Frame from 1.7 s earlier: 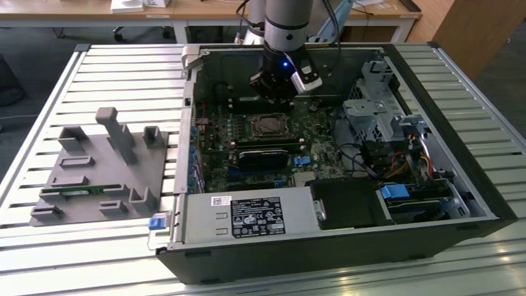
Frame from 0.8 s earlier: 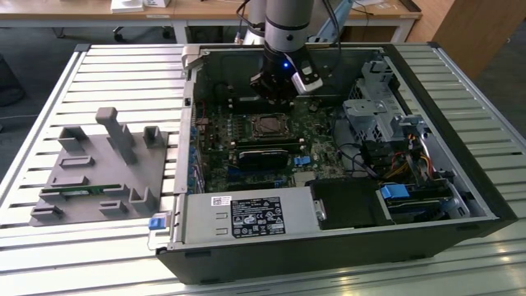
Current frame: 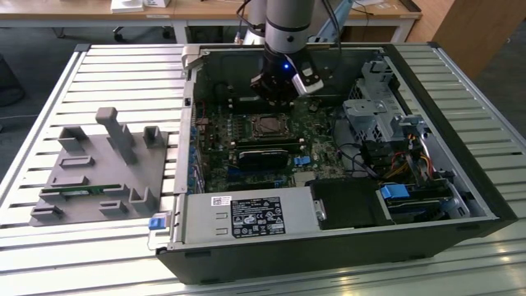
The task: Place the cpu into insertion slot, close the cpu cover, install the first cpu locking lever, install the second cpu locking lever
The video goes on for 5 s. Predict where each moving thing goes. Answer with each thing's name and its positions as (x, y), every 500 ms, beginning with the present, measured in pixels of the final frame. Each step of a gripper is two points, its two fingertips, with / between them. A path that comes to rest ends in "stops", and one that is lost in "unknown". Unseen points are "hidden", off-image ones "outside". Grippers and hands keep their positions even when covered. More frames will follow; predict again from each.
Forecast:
metal cpu locking lever: (279, 123) (279, 123) (275, 125) (270, 128) stops
gripper: (276, 117)/(276, 117) (277, 119)/(276, 119) (277, 122)/(277, 122) (278, 125)/(278, 125) (278, 124)/(278, 124) (279, 121)/(279, 121) (280, 126)/(280, 126) (281, 130)/(280, 130) stops

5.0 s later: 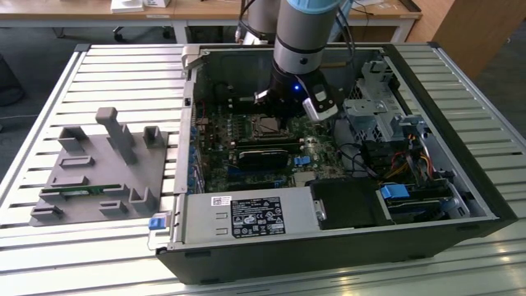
gripper: (282, 132)/(281, 132) (282, 133)/(282, 133) (279, 135)/(279, 135) (271, 136)/(271, 136) (270, 136)/(270, 136) (268, 137)/(268, 138) (263, 138)/(263, 138) (260, 140)/(260, 140) stops

